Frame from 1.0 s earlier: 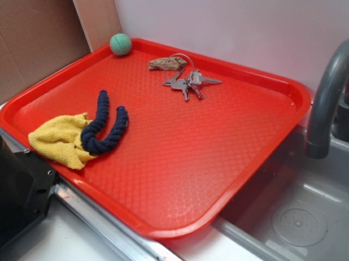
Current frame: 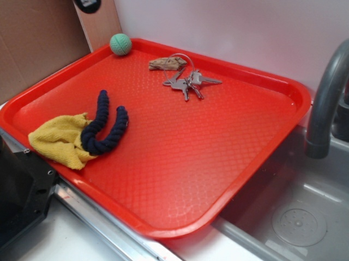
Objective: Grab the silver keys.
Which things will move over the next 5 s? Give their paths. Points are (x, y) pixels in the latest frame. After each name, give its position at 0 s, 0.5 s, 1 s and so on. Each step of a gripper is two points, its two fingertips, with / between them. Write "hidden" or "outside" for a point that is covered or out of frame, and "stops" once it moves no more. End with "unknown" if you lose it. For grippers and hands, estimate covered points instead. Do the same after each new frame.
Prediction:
silver keys on wire ring: (188, 80) (188, 80) (188, 80) (188, 80) (188, 80) (188, 80) (188, 80) (189, 81) (184, 83) (157, 67) (130, 51)
robot's right gripper: outside/(101, 10) (124, 31)/(134, 42) (117, 19)/(125, 29) (117, 18)/(124, 28) (137, 35)/(145, 47) (166, 47)/(173, 60) (184, 66)/(189, 79) (190, 77)/(192, 85) (182, 67)/(183, 70) (154, 36)/(157, 39) (134, 16)/(143, 16)

